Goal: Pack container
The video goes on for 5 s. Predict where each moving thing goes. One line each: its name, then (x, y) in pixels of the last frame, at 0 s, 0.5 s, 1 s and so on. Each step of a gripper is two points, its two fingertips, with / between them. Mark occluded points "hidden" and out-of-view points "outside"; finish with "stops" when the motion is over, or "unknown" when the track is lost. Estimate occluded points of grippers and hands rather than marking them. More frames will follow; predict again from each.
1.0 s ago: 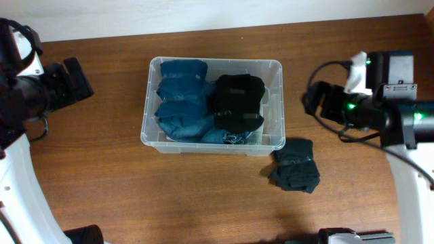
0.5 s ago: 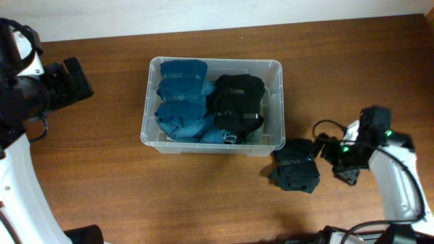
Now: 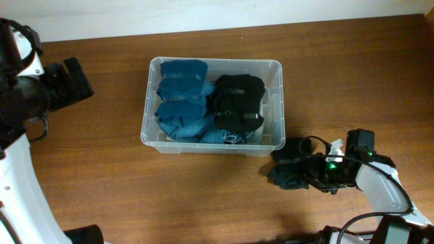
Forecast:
black taped cloth bundle: (294, 163) (300, 129) (309, 91) (264, 68) (232, 84) (227, 87) stops
right gripper: (303, 178)/(305, 156) (308, 146)/(311, 137) (315, 115)/(320, 108) (271, 90)/(275, 83) (239, 98)/(240, 90) (237, 109)/(246, 92) (262, 142)/(290, 114) (300, 155)/(338, 139) (308, 160)/(345, 158) (301, 168)/(335, 167) (299, 170)/(332, 169)

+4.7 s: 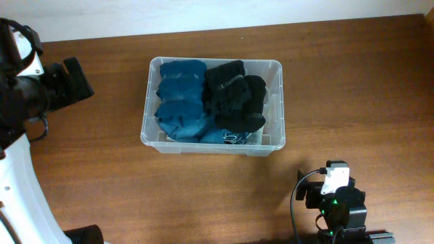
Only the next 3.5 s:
left gripper: (72, 59)/(49, 65) (70, 62)/(46, 69) (72, 79)/(36, 86) (112, 137)/(71, 140) (141, 169)/(104, 172) (146, 173)/(110, 176) stops

